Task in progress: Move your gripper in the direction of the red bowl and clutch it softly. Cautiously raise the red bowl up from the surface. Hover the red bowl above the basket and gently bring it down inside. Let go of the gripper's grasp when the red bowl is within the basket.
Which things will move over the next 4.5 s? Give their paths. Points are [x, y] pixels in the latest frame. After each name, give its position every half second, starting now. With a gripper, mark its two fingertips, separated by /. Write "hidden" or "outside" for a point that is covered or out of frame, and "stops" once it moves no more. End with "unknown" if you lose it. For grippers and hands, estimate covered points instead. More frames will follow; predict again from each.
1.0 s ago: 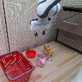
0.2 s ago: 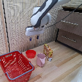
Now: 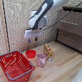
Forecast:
red bowl: [31, 54] [31, 54] [31, 54] [31, 54] [30, 53] [30, 49] [30, 45] [31, 39] [28, 37] [21, 39]
gripper: [36, 40]/[30, 42] [37, 46]/[31, 48] [37, 50]/[31, 52] [37, 53]/[32, 54] [35, 53]/[33, 54] [34, 51]/[34, 51] [35, 45]/[35, 45] [37, 38]/[36, 38] [34, 36]/[34, 36] [29, 37]/[29, 37]

